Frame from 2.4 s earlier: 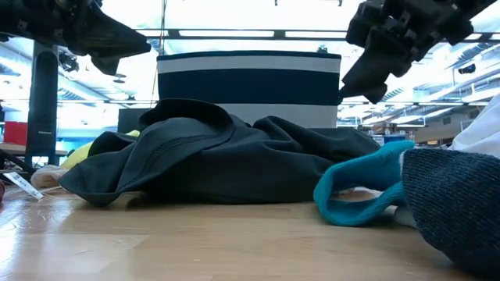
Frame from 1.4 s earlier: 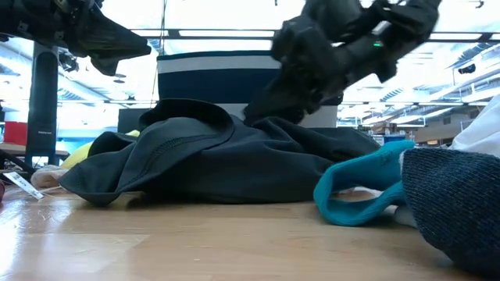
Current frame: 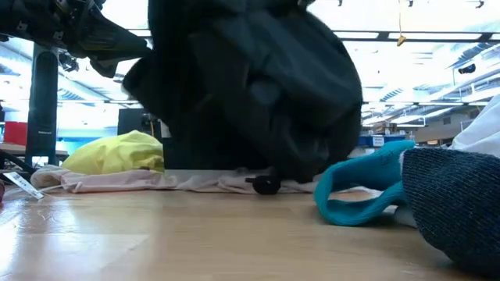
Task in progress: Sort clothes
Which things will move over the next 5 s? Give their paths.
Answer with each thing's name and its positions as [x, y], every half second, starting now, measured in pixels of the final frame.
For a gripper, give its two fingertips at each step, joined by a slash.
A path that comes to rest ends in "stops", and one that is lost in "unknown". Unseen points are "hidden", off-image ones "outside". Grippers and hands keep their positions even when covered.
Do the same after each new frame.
black garment: [250, 84] [256, 46] [265, 13] [273, 4] [258, 6] hidden hidden hidden hidden hidden hidden
robot's left gripper: [149, 51]/[146, 45] [149, 50]/[146, 44] [150, 47]/[147, 41] [150, 48]/[147, 43] [150, 49]/[146, 44] [149, 52]/[146, 46] [149, 52]/[146, 46] [149, 52]/[146, 46] [149, 52]/[146, 46] [144, 56]/[138, 50] [144, 62]/[139, 55]
robot's right gripper: [248, 10]/[248, 10] outside outside outside outside outside [225, 102]/[226, 102] [220, 144]/[223, 145] [235, 85]/[240, 92] [281, 18]/[283, 28] outside

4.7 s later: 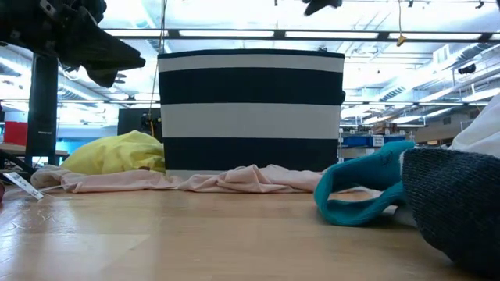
pink sock: [270, 180] [270, 180] [270, 180] [270, 180] [270, 180] [296, 101] [273, 20] [276, 40] hidden hidden hidden
robot's left gripper: [144, 62]/[139, 56] [144, 62]/[139, 55] [144, 61]/[139, 55] [144, 61]/[139, 55] [144, 61]/[139, 55] [144, 61]/[139, 55] [145, 62]/[140, 56] [145, 62]/[140, 56] [145, 61]/[140, 55] [151, 60]/[150, 56] [143, 95]/[143, 93]
robot's right gripper: [305, 2]/[307, 14] outside [356, 56]/[348, 67] [312, 160]/[311, 161] [305, 182]/[305, 182] [298, 56]/[298, 56] outside outside [272, 43]/[274, 45] [306, 24]/[308, 30] [347, 39]/[347, 47]

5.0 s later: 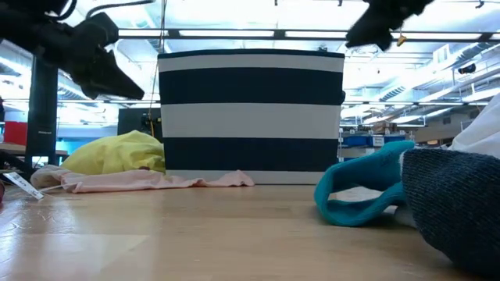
yellow garment: [117, 156] [117, 156] [117, 156] [118, 156] [119, 159] [120, 157] [120, 133] [135, 97] [166, 64] [207, 34] [243, 26]
robot's left gripper: [143, 95]/[143, 93] [130, 102]/[135, 99] [123, 107]/[134, 103] [116, 129]/[127, 129] [121, 168]/[133, 167] [129, 159]/[130, 159] [137, 91]/[137, 91] [154, 16]/[154, 16] outside outside outside
robot's right gripper: [347, 39]/[347, 47] [381, 40]/[378, 52] [392, 71]/[388, 84] [383, 88]/[379, 101] [385, 84]/[381, 97] [383, 92]/[379, 104] [377, 113]/[374, 122] [372, 121]/[370, 129] [368, 119]/[366, 126] stops

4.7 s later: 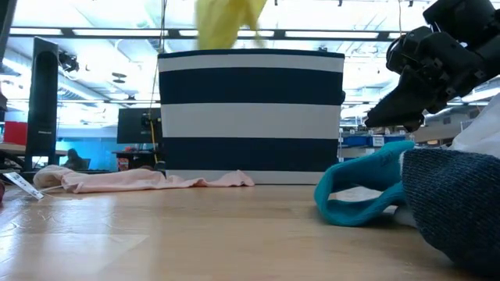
yellow garment: [227, 23] [254, 27] [226, 49] [212, 69] hidden hidden hidden hidden hidden hidden hidden
beige sock: [62, 177] [62, 177] [62, 177] [62, 177] [62, 177] [62, 177] [62, 177] [62, 177] [62, 177] [62, 177] [73, 163]
robot's left gripper: outside outside [231, 8]/[231, 8] [233, 99]/[233, 99] [226, 132]/[227, 132] [242, 94]/[248, 89] [226, 43]/[232, 39] [166, 12]/[171, 8] [125, 91]/[130, 91] [100, 163]/[105, 164] [96, 181]/[96, 181]

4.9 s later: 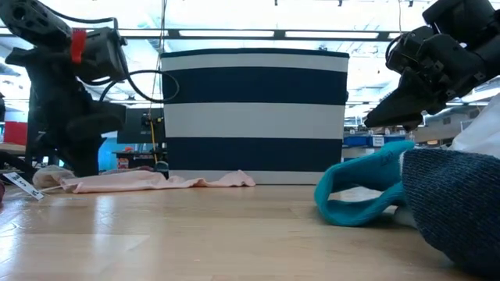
beige sock: [62, 177] [113, 108] [167, 58] [216, 41] hidden hidden hidden hidden hidden hidden hidden
pink sock: [152, 181] [154, 182] [155, 182] [155, 182] [155, 182] [155, 182] [155, 182] [157, 183] [159, 183] [214, 98] [238, 24]
robot's left gripper: [94, 185]/[94, 185] [117, 123]/[117, 123] [179, 9]/[179, 9] [220, 33]/[221, 33] [222, 55]/[228, 52] [203, 29]/[207, 23] [161, 60]/[166, 57] [157, 155]/[165, 153] [157, 188]/[158, 188] [237, 61]/[237, 61] outside

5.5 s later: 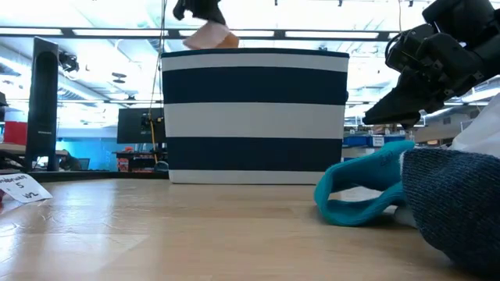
pink sock: [213, 45] [220, 56] hidden hidden hidden hidden hidden hidden hidden hidden hidden
light gray sock: hidden hidden hidden hidden hidden hidden hidden hidden [418, 103] [326, 32] hidden
robot's left gripper: [222, 24]/[224, 24] [221, 32]/[227, 29] [208, 49]/[214, 46] [208, 39]/[212, 36] [181, 3]/outside [150, 65]/[147, 58] [147, 102]/[144, 95] [147, 94]/[141, 88] [145, 103]/[138, 99] [147, 103]/[141, 99] [146, 106]/[140, 104]
robot's right gripper: [365, 116]/[363, 122] [365, 115]/[362, 121] [362, 110]/[360, 116] [359, 105]/[357, 110] [366, 80]/[364, 84] [425, 80]/[426, 81] [453, 131]/[458, 133] [443, 160]/[448, 160] [390, 75]/[390, 76] outside [262, 46]/[264, 46]

